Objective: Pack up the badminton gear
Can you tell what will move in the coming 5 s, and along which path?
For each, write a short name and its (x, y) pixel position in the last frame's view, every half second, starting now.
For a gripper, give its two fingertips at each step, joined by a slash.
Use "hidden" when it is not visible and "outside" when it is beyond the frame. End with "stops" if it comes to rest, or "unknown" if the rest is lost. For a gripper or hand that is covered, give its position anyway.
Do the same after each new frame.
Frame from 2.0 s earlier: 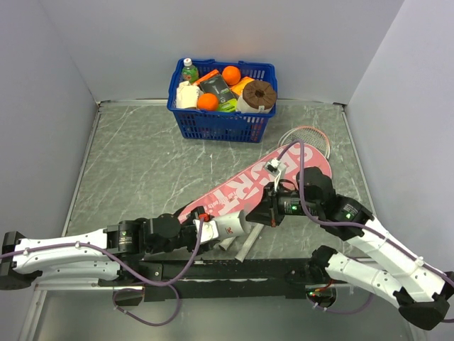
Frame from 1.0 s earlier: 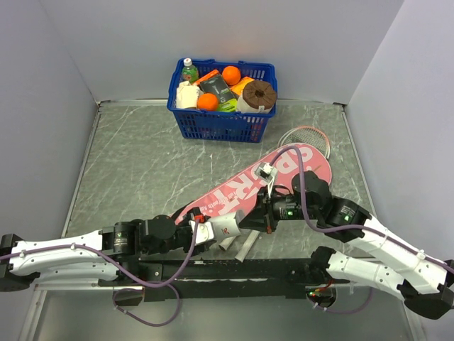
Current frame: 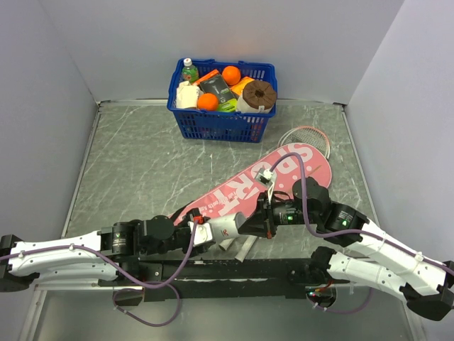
white shuttlecock tube: (187, 235) (185, 236) (183, 237) (182, 236) (182, 236) (184, 234) (183, 226) (182, 217) (161, 201) (122, 177) (115, 178)
robot's left gripper: (211, 221)/(216, 241) (211, 222)/(215, 242) (207, 224)/(211, 244) (208, 223)/(212, 244) (208, 221)/(213, 242) (206, 219)/(212, 239) (201, 222)/(207, 241) (200, 216)/(207, 236) (175, 165)/(191, 176) (126, 142)/(142, 147) (111, 152)/(129, 155)
robot's right gripper: (238, 230)/(238, 230) (235, 231)/(235, 231) (229, 241)/(231, 233) (231, 225)/(234, 217) (237, 217)/(237, 217) (237, 224)/(237, 224) (231, 235)/(231, 235) (232, 227)/(232, 227) (270, 201)/(270, 201) (263, 209)/(263, 209) (246, 220)/(248, 219)

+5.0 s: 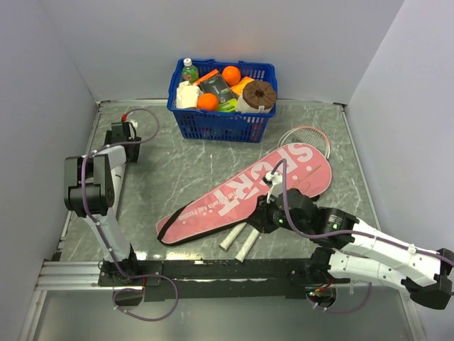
white shuttlecock tube: (115, 178) (108, 178) stops
pink racket bag: (250, 193) (250, 193) (250, 193) (250, 193) (250, 192) (251, 191) (256, 186) (257, 182) stops
robot's left gripper: (110, 153)/(129, 157) (108, 140)/(131, 143) (181, 139)/(205, 151) (214, 193)/(232, 212) (216, 205)/(232, 225) (214, 205)/(230, 225) (216, 206)/(232, 226) (218, 202)/(232, 222) (220, 199)/(234, 219) (220, 199)/(233, 219) (228, 213)/(229, 215)
robot's right gripper: (246, 220)/(248, 219) (241, 220)/(245, 219) (256, 209)/(268, 209) (270, 217)/(283, 223) (277, 213)/(286, 223) (279, 207)/(286, 216) (287, 197)/(287, 197) (285, 188)/(285, 188) stops

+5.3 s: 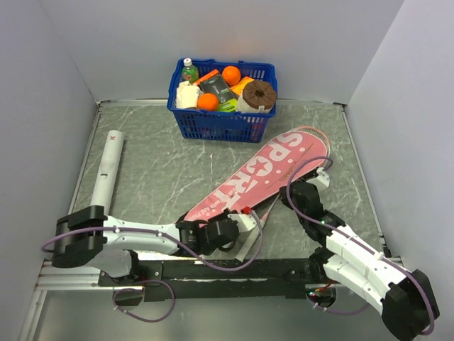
robot's left gripper: (229, 215)/(229, 215) (228, 214)/(228, 214) (223, 212)/(227, 217) (222, 211)/(227, 217) (222, 211)/(227, 217) (222, 211)/(227, 217) (222, 216)/(228, 226) (220, 211)/(232, 230) (225, 219)/(226, 220) (226, 209)/(226, 209) (229, 188)/(229, 188)
robot's right gripper: (281, 188)/(283, 189) (265, 190)/(274, 195) (256, 197)/(264, 203) (254, 203)/(261, 209) (253, 207)/(260, 213) (256, 207)/(257, 208) (257, 206)/(257, 206) (260, 200)/(260, 200) (263, 200)/(263, 200) (268, 196)/(275, 201) (273, 204)/(281, 209)

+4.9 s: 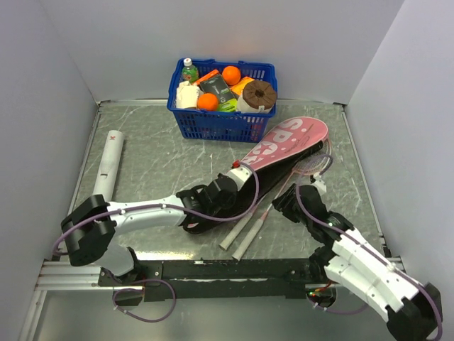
pink racket bag: (260, 173) (259, 173) (259, 173) (262, 169) (264, 166) (263, 168) (261, 169) (260, 170) (261, 169) (269, 160) (279, 150)
badminton racket one: (282, 193) (282, 195) (283, 195) (289, 203) (286, 223) (281, 233) (281, 230) (281, 227) (279, 227) (278, 252) (285, 260)
robot's left gripper: (229, 188)/(230, 189) (227, 188)/(227, 188) (227, 188)/(228, 188) (231, 183)/(231, 183) (234, 175)/(234, 175) (230, 184)/(230, 184) (228, 187)/(229, 187) (227, 187)/(227, 187) (228, 187)/(228, 188) (243, 169)/(243, 169) (243, 157)/(244, 157)
robot's right gripper: (273, 202)/(281, 208) (269, 205)/(277, 211) (273, 203)/(273, 203) (280, 209)/(280, 209) (277, 236)/(278, 236) (271, 228)/(282, 233) (282, 213)/(293, 220) (283, 207)/(291, 212) (286, 208)/(286, 208) (281, 230)/(281, 230) (288, 244)/(288, 244)

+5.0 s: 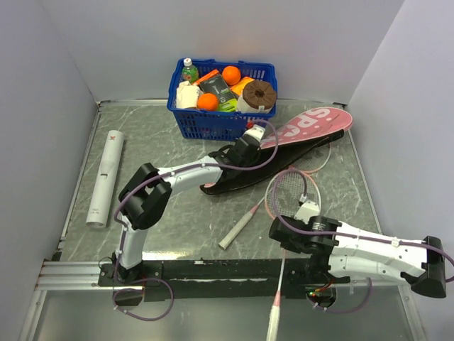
pink racket bag: (279, 150) (279, 152) (273, 159) (273, 159) (274, 158) (268, 166) (260, 174) stops
badminton racket one: (285, 260) (280, 258) (277, 246) (277, 250) (281, 264) (273, 248) (266, 212) (267, 198) stops
robot's left gripper: (244, 158)/(244, 158) (244, 158)/(245, 158) (239, 174)/(239, 174) (241, 175)/(242, 175) (243, 176)/(243, 176) (242, 187)/(242, 187) (237, 199)/(238, 200) stops
robot's right gripper: (286, 242)/(286, 242) (283, 248)/(283, 248) (280, 226)/(280, 226) (278, 235)/(278, 235) (280, 249)/(280, 249) (274, 222)/(274, 222) (268, 193)/(268, 193) (261, 179)/(273, 182) (258, 215)/(269, 218) (249, 240)/(260, 244) (240, 237)/(248, 241)

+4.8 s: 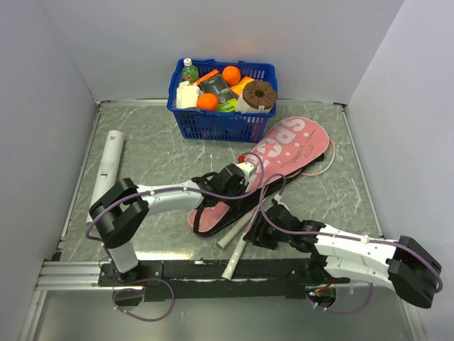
pink racket bag: (262, 174) (262, 174) (261, 174) (259, 176) (258, 177) (257, 178) (256, 180) (253, 185) (253, 185) (250, 185) (248, 184)
badminton racket one: (267, 199) (266, 198) (265, 196) (264, 191) (262, 187) (260, 182) (259, 183) (255, 187) (254, 187) (251, 186) (249, 185)
robot's left gripper: (241, 201)/(241, 201) (241, 200)/(241, 201) (239, 201)/(240, 201) (237, 203)/(238, 203) (236, 206)/(237, 206) (235, 205)/(235, 205) (233, 207)/(234, 207) (229, 212)/(229, 212) (229, 212)/(229, 212) (228, 210)/(228, 211) (221, 207)/(222, 207)
robot's right gripper: (244, 238)/(253, 243) (239, 237)/(247, 241) (237, 236)/(240, 238) (239, 222)/(243, 225) (236, 212)/(239, 214) (231, 209)/(235, 211) (233, 203)/(239, 208) (242, 204)/(243, 205) (230, 215)/(232, 217) (222, 212)/(224, 214) (213, 205)/(217, 207)

